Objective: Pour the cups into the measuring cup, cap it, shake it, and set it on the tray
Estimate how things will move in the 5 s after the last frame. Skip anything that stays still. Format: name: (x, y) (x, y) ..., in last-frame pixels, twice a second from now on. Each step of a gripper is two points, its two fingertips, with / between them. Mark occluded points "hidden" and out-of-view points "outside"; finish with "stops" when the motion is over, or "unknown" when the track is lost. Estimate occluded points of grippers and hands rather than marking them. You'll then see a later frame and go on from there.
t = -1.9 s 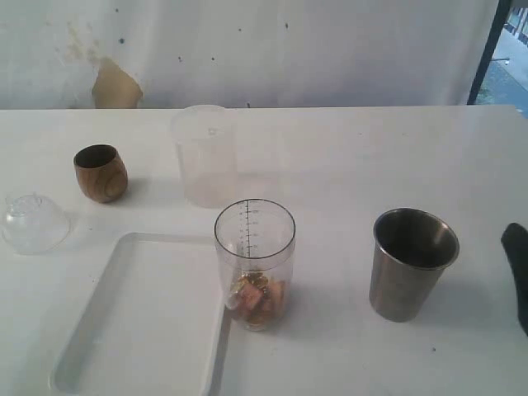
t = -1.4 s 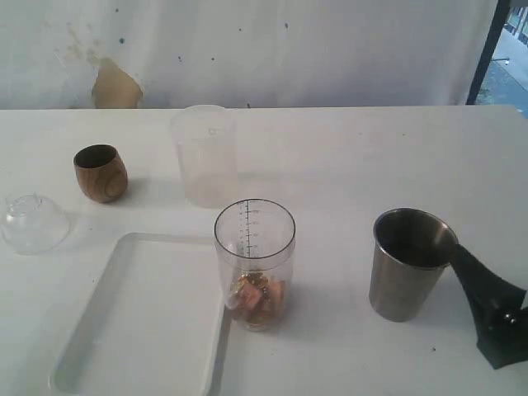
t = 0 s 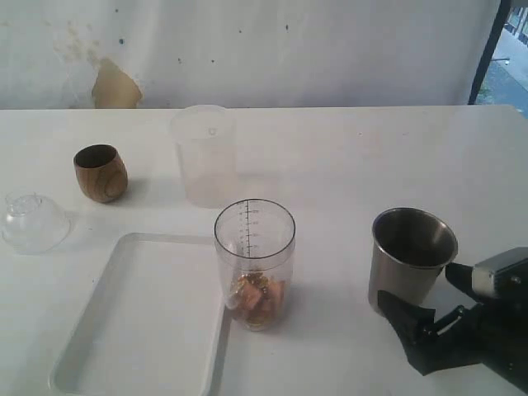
stainless steel cup: (410, 262) (405, 258) (400, 253) (397, 251) (392, 250) (392, 242) (393, 204) (347, 147) (308, 147) (282, 148) (279, 152)
robot's right gripper: (381, 293)/(444, 267) (357, 279)/(411, 255) (348, 266)/(400, 239) (345, 268)/(395, 242) (350, 267)/(389, 244) (350, 267)/(389, 244) (348, 220)/(389, 199) (292, 153)/(333, 127) (267, 178)/(301, 139) (266, 183)/(291, 133) (263, 182)/(283, 126)

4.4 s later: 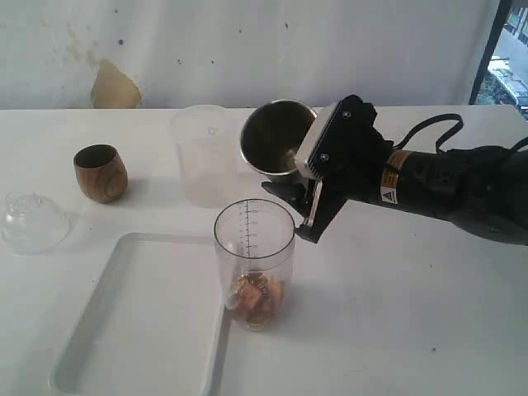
stainless steel cup: (283, 148) (280, 151) (277, 155) (275, 157) (274, 160) (277, 153) (282, 145) (283, 140) (291, 128) (318, 120) (333, 140)
robot's right gripper: (265, 182)/(292, 133) (264, 182)/(284, 127) (266, 183)/(280, 125) (264, 180)/(274, 120) (264, 177)/(270, 117) (267, 169)/(272, 109) (276, 154)/(283, 95) (277, 151)/(284, 93) (272, 154)/(295, 98) (292, 141)/(334, 114) (298, 152)/(334, 135)

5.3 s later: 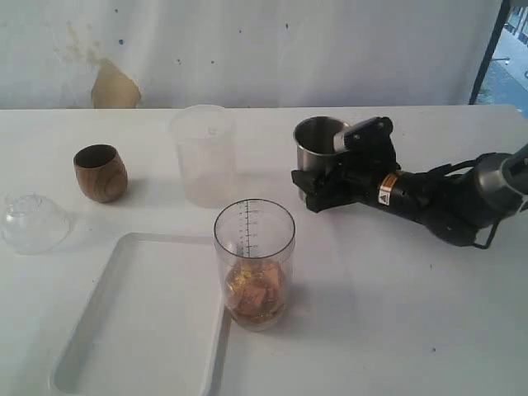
stainless steel cup: (321, 161) (305, 169) stops
robot's right gripper: (293, 175)/(326, 157) (277, 184)/(305, 167) (275, 188)/(308, 167) (277, 178)/(313, 153) (273, 189)/(310, 158) (272, 187)/(309, 155) (281, 176)/(321, 144) (277, 143)/(320, 112) (308, 63)/(322, 56) (381, 14)/(381, 14) outside

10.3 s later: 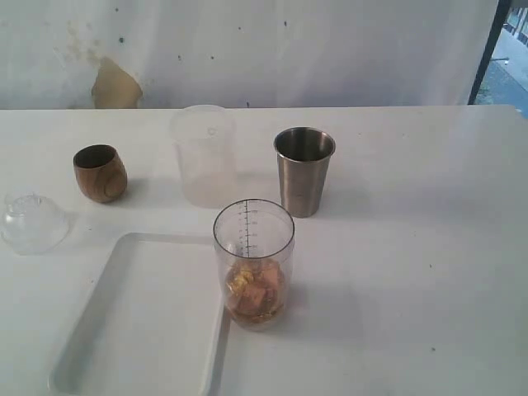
clear dome lid: (35, 224) (35, 224) (35, 224) (35, 224) (37, 224) (39, 221) (29, 192) (70, 150) (144, 117) (153, 125) (162, 133)
robot's left gripper: outside outside outside/(19, 166) (1, 191)/(54, 192) (16, 191)/(62, 195) (25, 198)/(59, 200) (23, 194)/(57, 197) (11, 123)/(48, 127) (171, 90)/(206, 103) (247, 127)/(284, 154) (184, 85)/(221, 117)

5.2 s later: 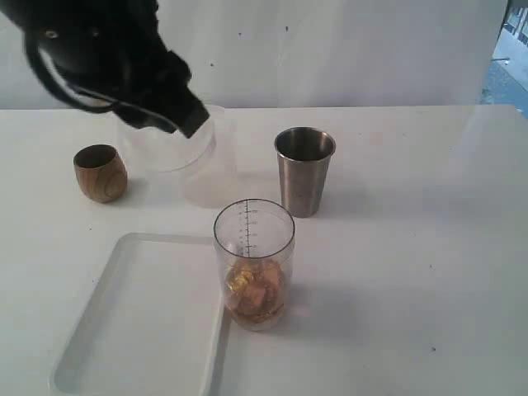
clear dome lid: (166, 136) (199, 164) (231, 191) (252, 209) (256, 212) (263, 204) (271, 188) (247, 209) (246, 215) (252, 216) (257, 216)
robot's left gripper: (138, 86)/(177, 120) (194, 156)/(229, 187) (231, 169)/(262, 197) (238, 162)/(268, 189) (241, 164)/(270, 190) (246, 165)/(275, 191) (257, 140)/(288, 165) (226, 153)/(256, 180) (228, 174)/(258, 202) (242, 165)/(272, 192) (246, 168)/(276, 194)

